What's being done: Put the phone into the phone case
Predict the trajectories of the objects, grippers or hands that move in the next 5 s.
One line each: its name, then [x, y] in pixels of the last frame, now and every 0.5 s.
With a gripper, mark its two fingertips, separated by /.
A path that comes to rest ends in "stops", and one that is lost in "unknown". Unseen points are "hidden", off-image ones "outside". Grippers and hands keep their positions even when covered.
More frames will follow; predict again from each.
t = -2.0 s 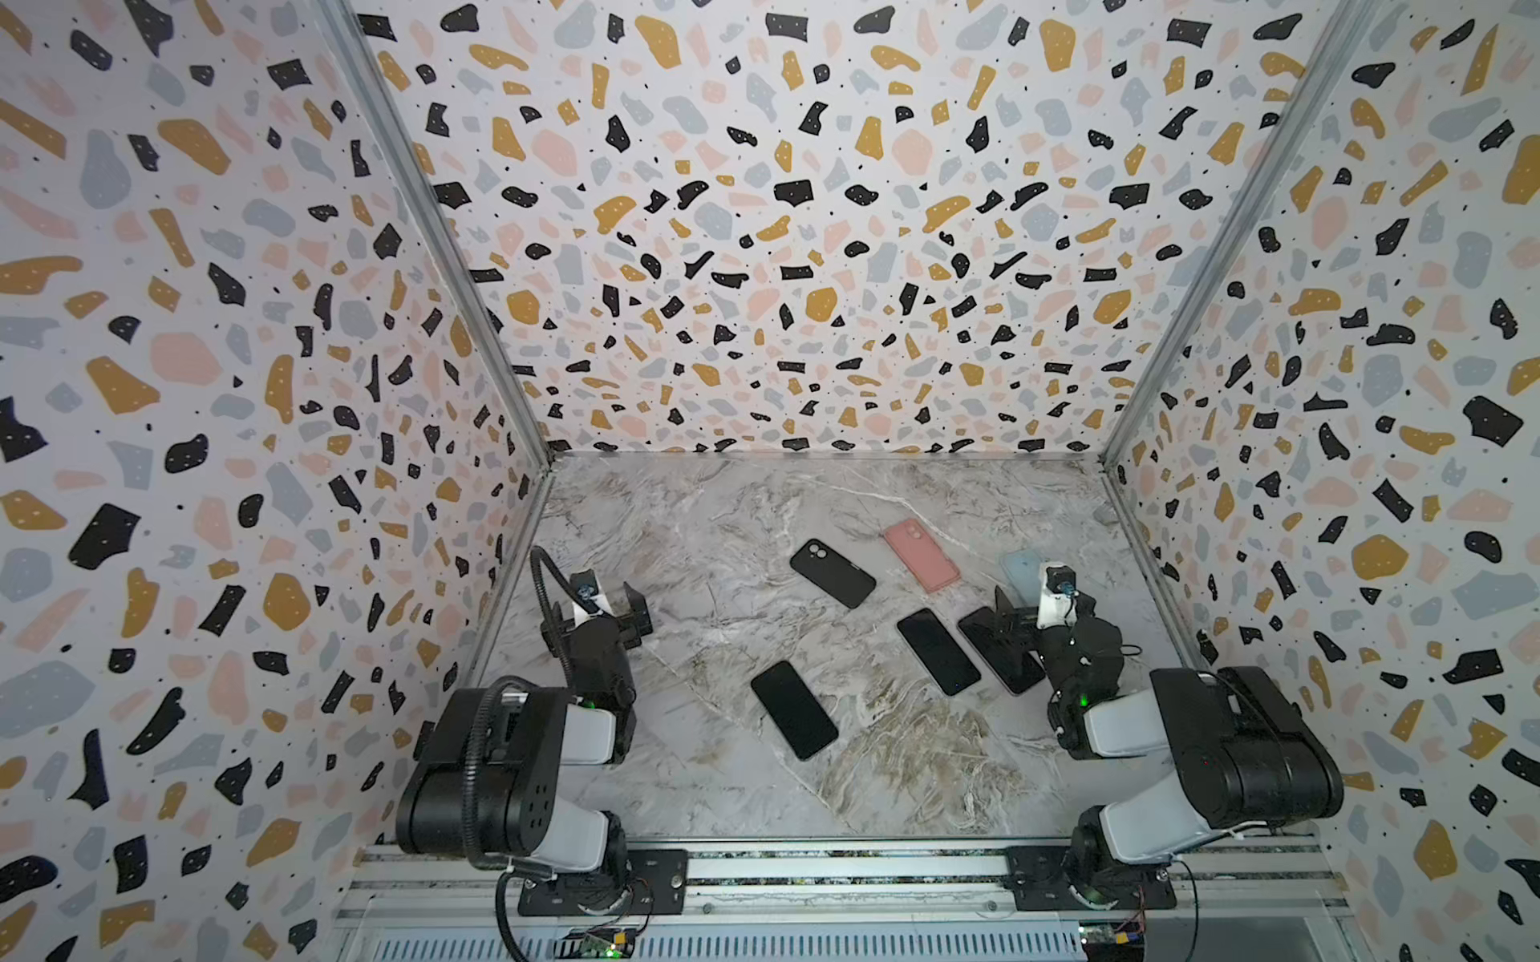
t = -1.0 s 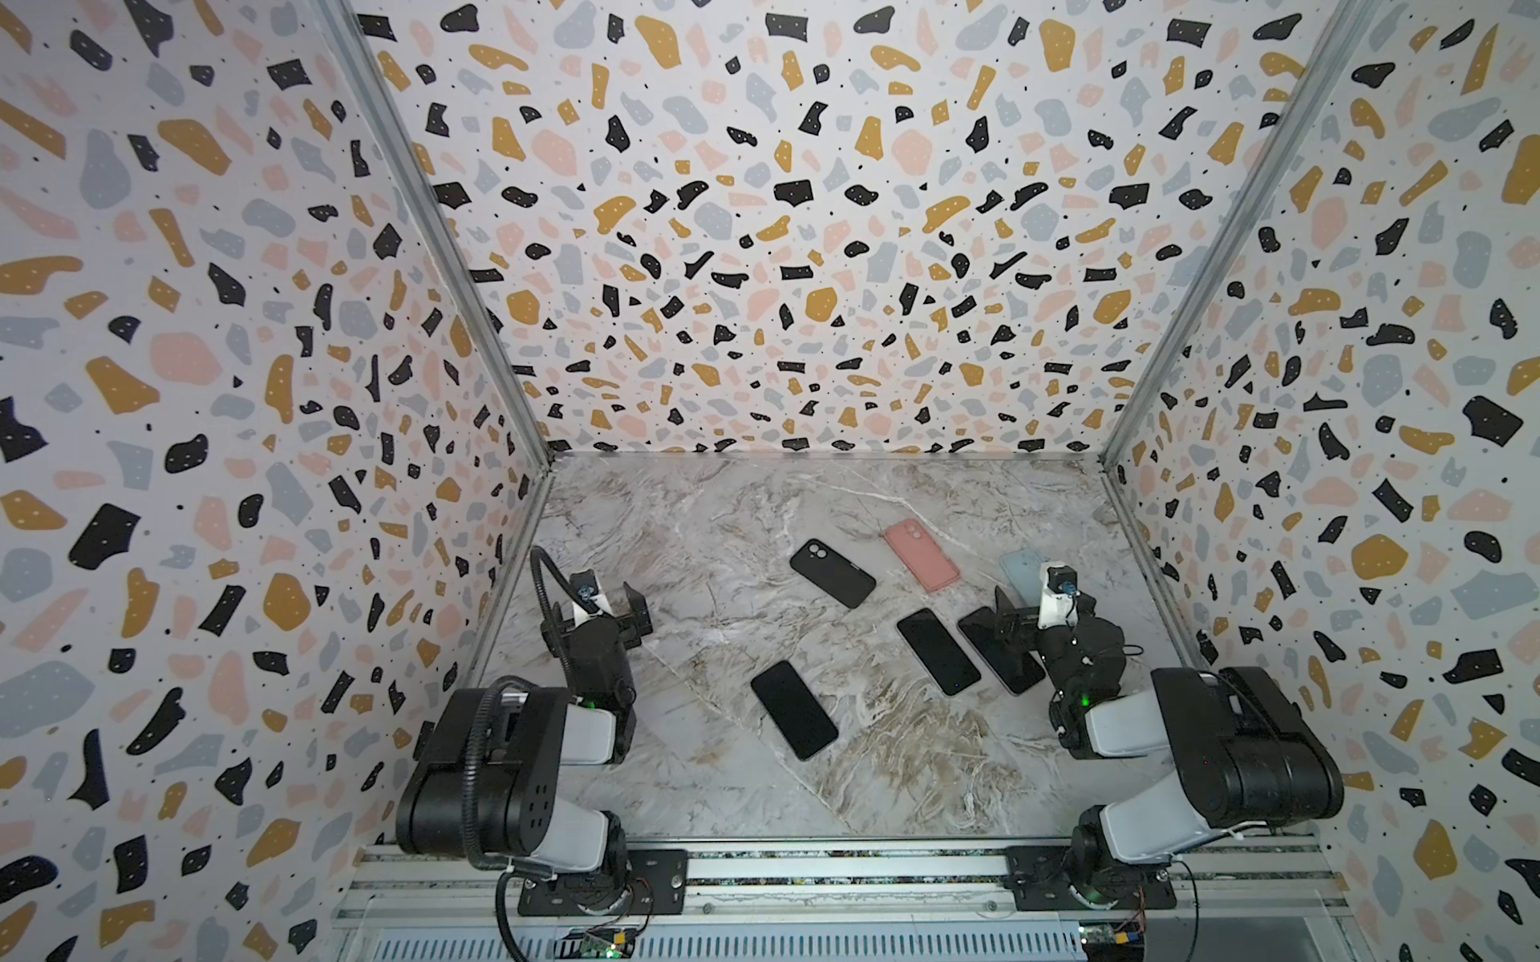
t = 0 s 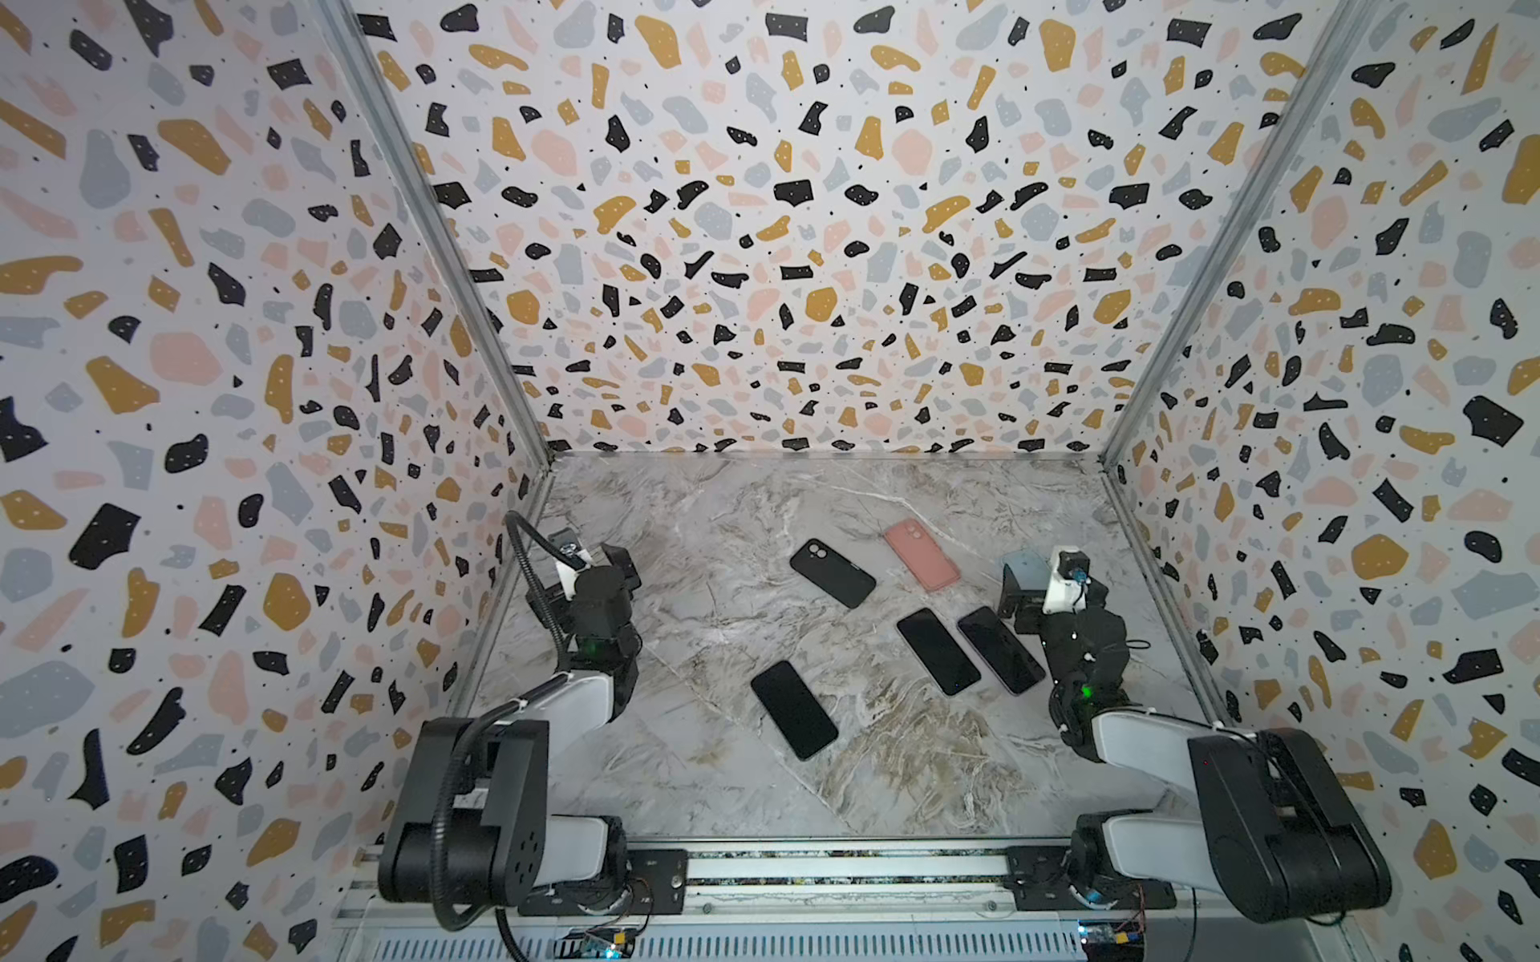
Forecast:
black phone case: [833, 572] [833, 572] [833, 572] [833, 572] [833, 572] [833, 572] [833, 572] [829, 572] [823, 582] [807, 590] [772, 588]
left gripper: [551, 551]/[616, 544] [624, 580]/[668, 593] [697, 609]/[720, 642] [731, 622]/[745, 665] [740, 623]/[754, 663] [749, 617]/[761, 656] [751, 616]/[763, 654] [749, 618]/[761, 656] [744, 623]/[757, 664] [739, 629]/[754, 670] [735, 634]/[749, 675]
right gripper: [1008, 568]/[1090, 572] [935, 635]/[976, 621] [862, 702]/[861, 671] [838, 690]/[822, 652] [846, 617]/[833, 581] [855, 590]/[841, 556] [855, 582]/[844, 553] [850, 582]/[843, 557] [843, 589]/[837, 568] [825, 597]/[820, 578] [793, 593]/[788, 576]

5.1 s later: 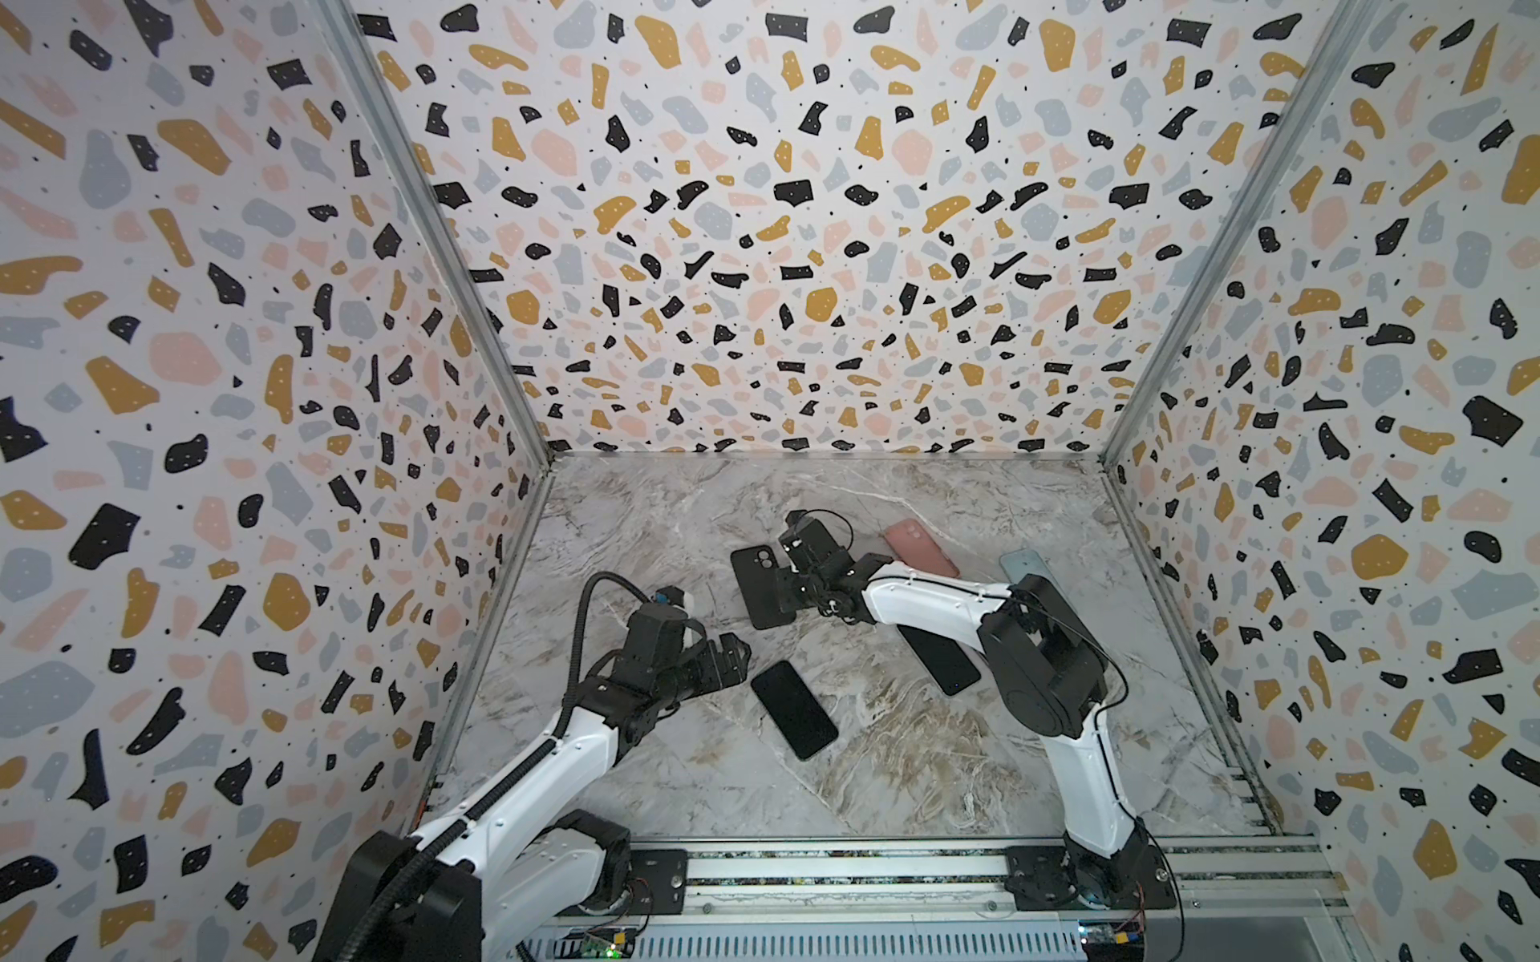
left gripper: [734, 635]/[748, 676] [729, 635]/[744, 676] [727, 640]/[741, 681] [729, 647]/[744, 688] [732, 652]/[747, 695] [734, 659]/[748, 700] [736, 659]/[750, 699] [744, 659]/[758, 694] [753, 659]/[765, 689] [761, 668]/[766, 691] [768, 680]/[763, 695]
right gripper: [784, 592]/[780, 575] [777, 613]/[770, 592] [796, 642]/[787, 604] [818, 724]/[801, 688] [820, 757]/[794, 716] [809, 768]/[784, 728] [801, 769]/[777, 731] [808, 768]/[783, 732] [816, 768]/[790, 733] stops

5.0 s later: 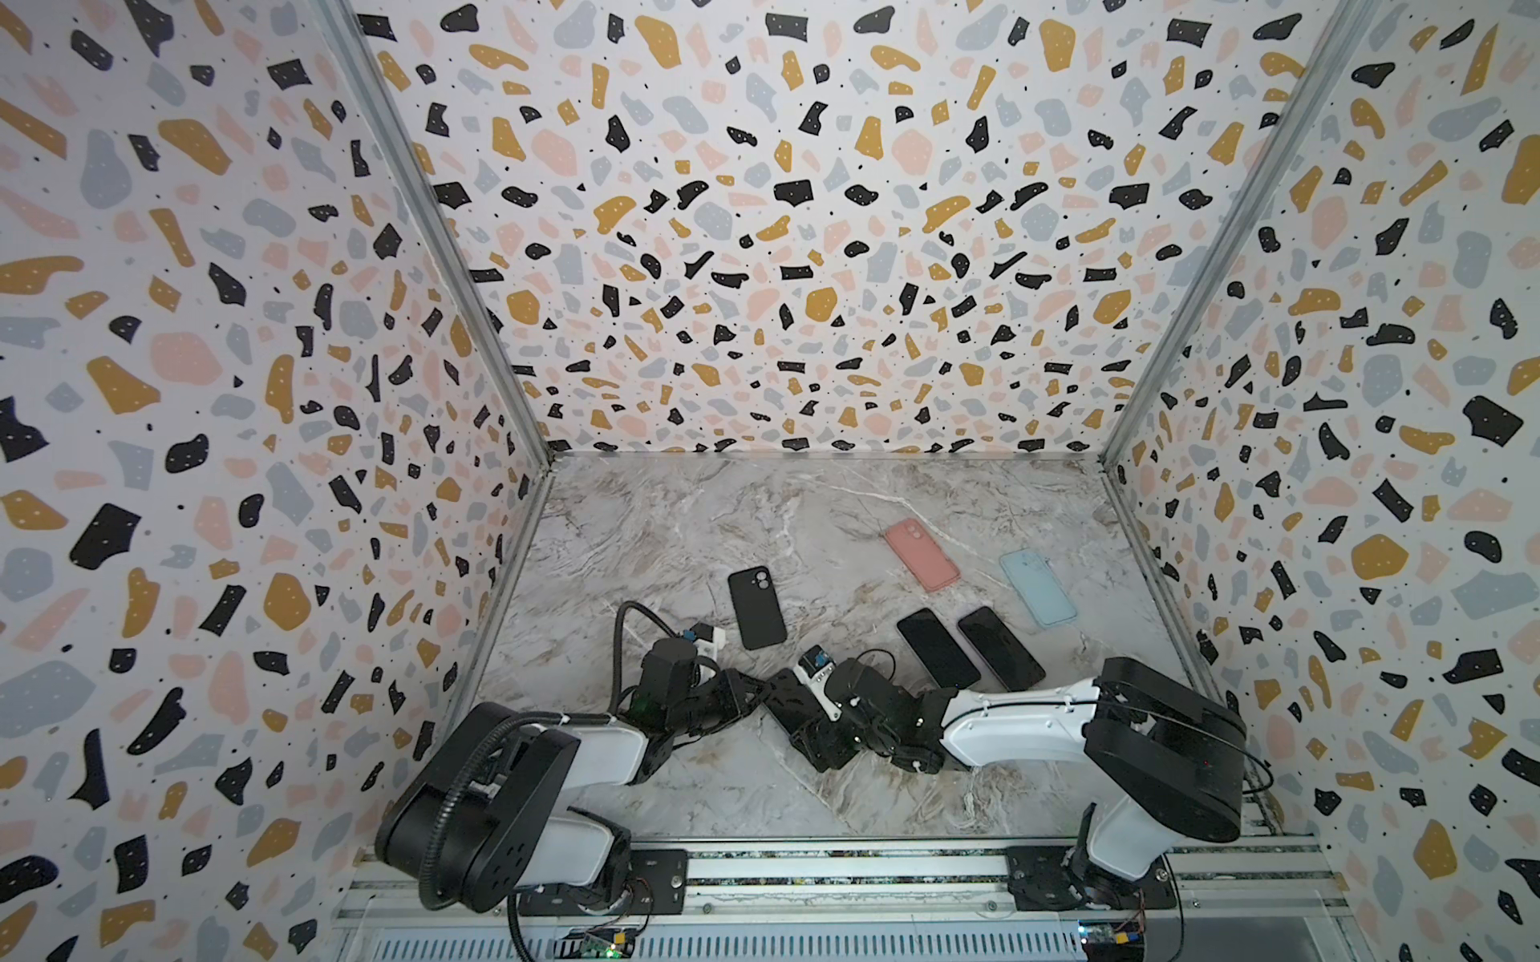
black smartphone: [804, 712] [806, 710] [810, 700] [815, 678] [825, 643] [831, 619] [837, 613] [840, 620] [838, 636] stops
left gripper: [768, 681]/[763, 695] [770, 677]/[767, 691] [776, 666]/[772, 681] [779, 642]/[778, 657] [785, 612]/[787, 626] [787, 594]/[791, 610] [789, 590]/[793, 607] [790, 571]/[787, 595] [779, 529]/[776, 561] [768, 519]/[772, 553] [768, 551]/[766, 586]
right gripper: [821, 767]/[794, 734] [821, 765]/[796, 732] [828, 749]/[807, 713] [846, 708]/[828, 668] [886, 682]/[865, 648] [889, 663]/[875, 636] [882, 654]/[873, 632] [880, 654]/[875, 636] [877, 661]/[878, 645] stops

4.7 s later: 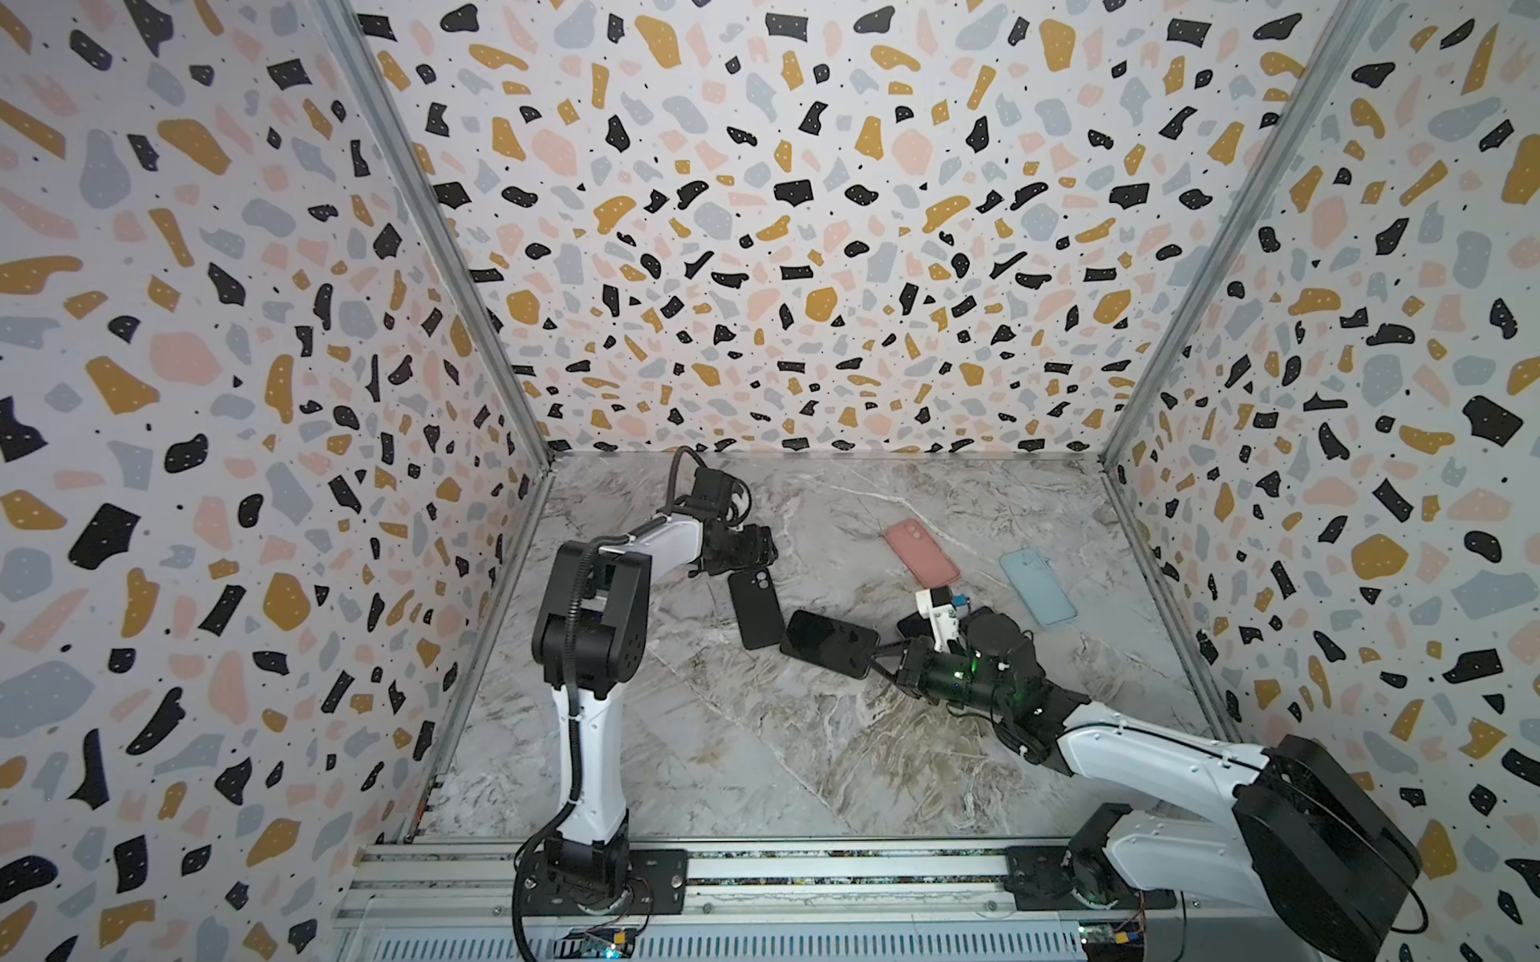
black phone case: [758, 606] [770, 626] [783, 647] stops
black smartphone: [830, 642] [836, 649] [840, 654] [828, 666] [823, 659] [822, 654] [818, 651] [808, 649] [804, 649] stops
left gripper: [768, 532]/[770, 570] [768, 565]/[763, 596] [769, 600]/[756, 628] [772, 614]/[761, 641] stops
right gripper: [871, 664]/[876, 647] [875, 670]/[880, 653] [878, 673]/[883, 657] [867, 681]/[872, 664] [860, 671]/[865, 655] [858, 665]/[863, 648] [854, 660]/[859, 643] [845, 661]/[852, 645] [840, 661]/[847, 645] stops

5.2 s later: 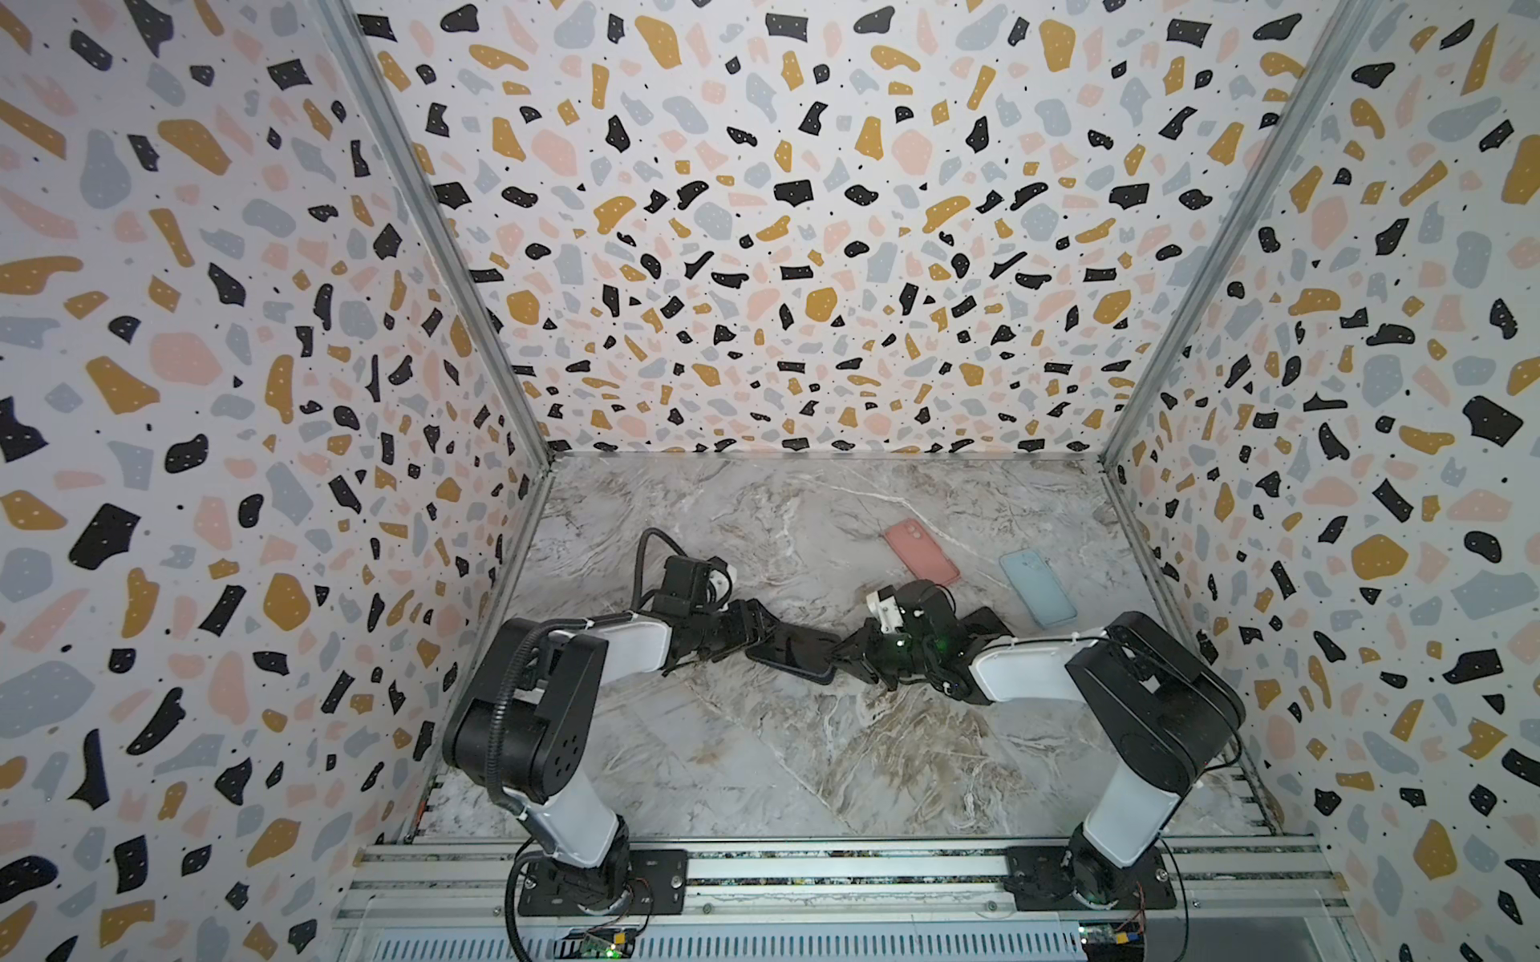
left gripper: [768, 613]/[760, 640] [765, 611]/[758, 640] [763, 611]/[756, 640] [763, 611]/[756, 640] [765, 613]/[756, 640] [767, 615]/[757, 641] [780, 625]/[768, 652] [782, 625]/[770, 651] [780, 637]/[776, 666] [781, 659]/[791, 690] [784, 659]/[794, 689]

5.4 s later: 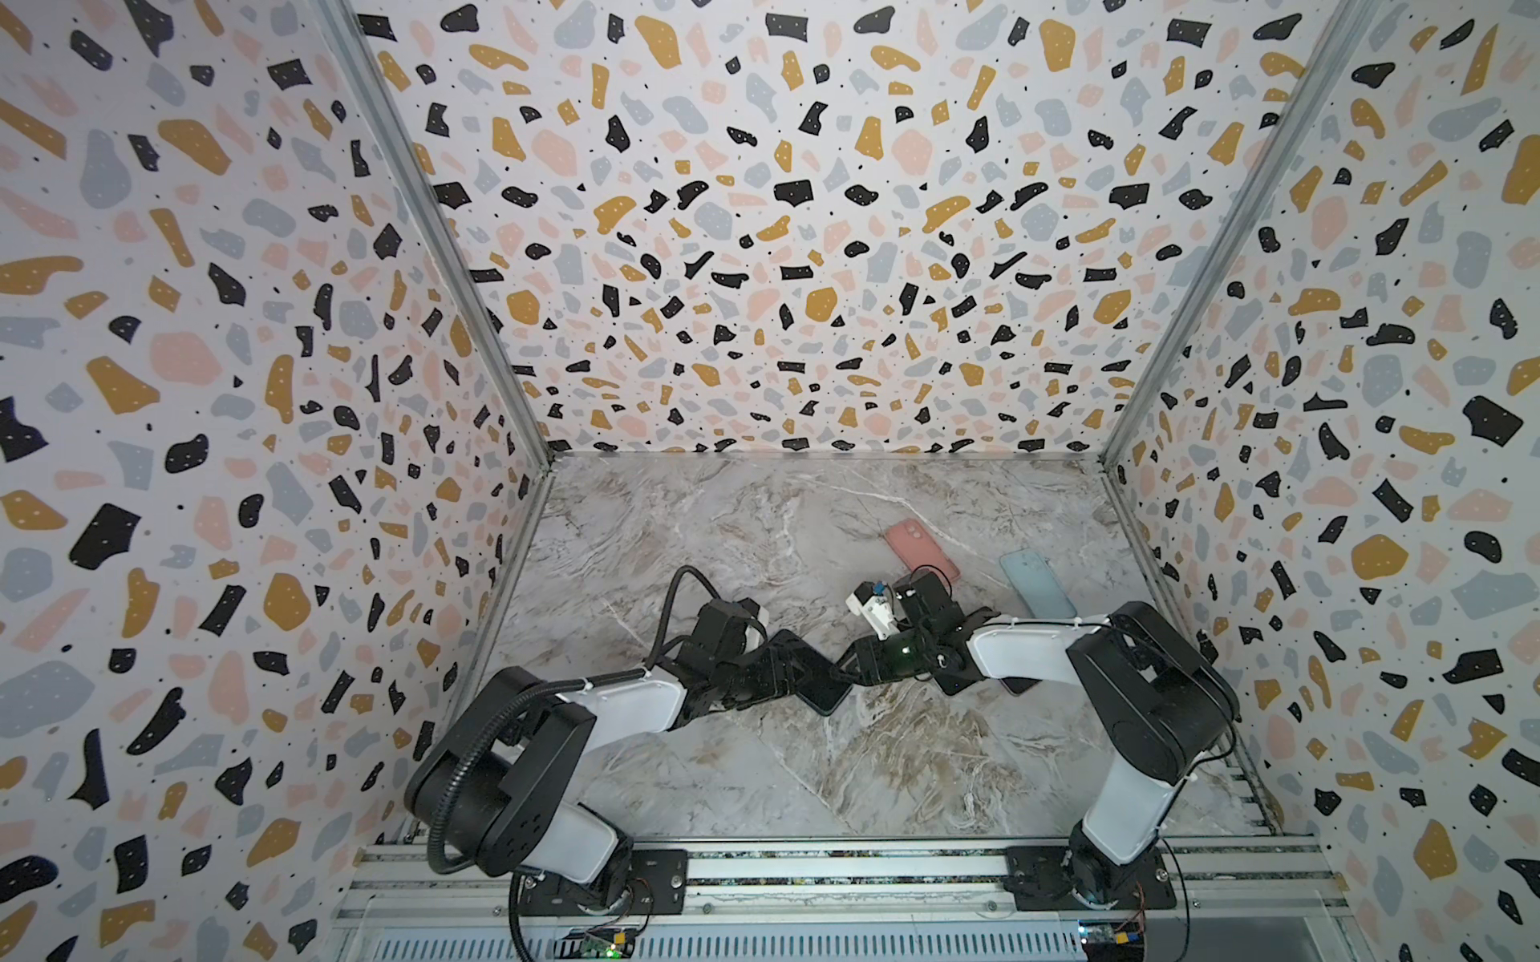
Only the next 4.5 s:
left gripper: [787, 659]/[796, 688] [794, 659]/[796, 690] [789, 661]/[792, 693] [791, 685]/[792, 716] [795, 694]/[795, 726] [795, 692]/[795, 723] [802, 692]/[800, 725] stops
right gripper: [849, 681]/[840, 661] [837, 712]/[828, 700] stops

